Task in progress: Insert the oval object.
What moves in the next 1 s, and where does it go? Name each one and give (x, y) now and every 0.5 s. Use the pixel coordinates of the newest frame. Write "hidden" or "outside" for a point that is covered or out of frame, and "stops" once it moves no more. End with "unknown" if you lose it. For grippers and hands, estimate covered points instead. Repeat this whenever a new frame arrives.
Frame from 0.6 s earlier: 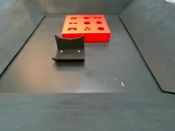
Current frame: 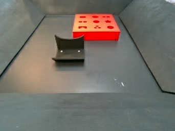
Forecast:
yellow oval peg: hidden (94, 3) (95, 7)

